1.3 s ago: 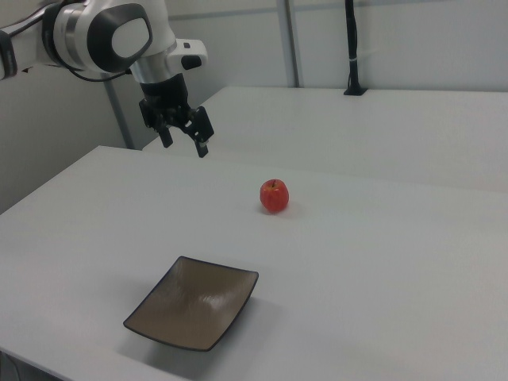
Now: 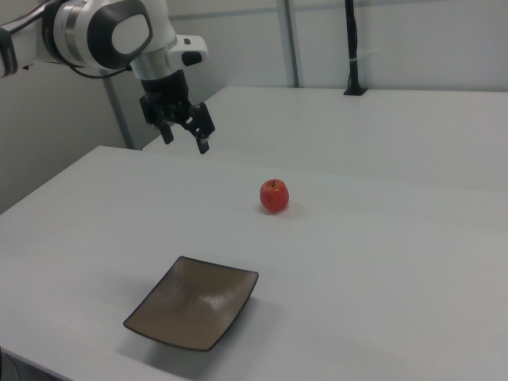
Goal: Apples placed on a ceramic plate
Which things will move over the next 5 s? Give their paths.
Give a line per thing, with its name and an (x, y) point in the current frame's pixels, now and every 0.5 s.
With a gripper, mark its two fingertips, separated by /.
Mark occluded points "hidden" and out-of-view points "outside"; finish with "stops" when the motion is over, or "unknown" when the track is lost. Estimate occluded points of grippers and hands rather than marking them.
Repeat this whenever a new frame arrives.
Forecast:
red apple: (274, 196) (274, 196) (274, 196) (274, 196) (274, 196) (274, 196) (274, 194) (274, 192) (274, 189) (262, 164) (248, 134)
gripper: (205, 151)/(172, 143) (223, 137)/(191, 129) (246, 120)/(215, 113) (265, 129)/(235, 122) (271, 149)/(242, 143) (282, 166)/(254, 162) (287, 182)/(259, 179) (288, 191)/(262, 189) (287, 189)/(265, 188) (282, 150)/(260, 150) (265, 127)/(242, 125)

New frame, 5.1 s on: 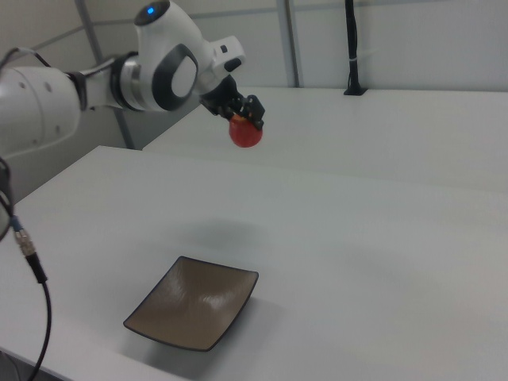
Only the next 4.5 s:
red apple: (245, 129) (222, 171) (198, 213) (182, 253) (193, 286) (194, 295) (193, 299) stops
gripper: (260, 127)/(237, 123) (225, 145)/(199, 141) (198, 197)/(167, 196) (201, 250)/(171, 247) (211, 281)/(183, 278) (215, 287)/(186, 285) (216, 291)/(179, 288) (202, 224)/(164, 219) (177, 154)/(142, 146) (180, 159)/(147, 150)

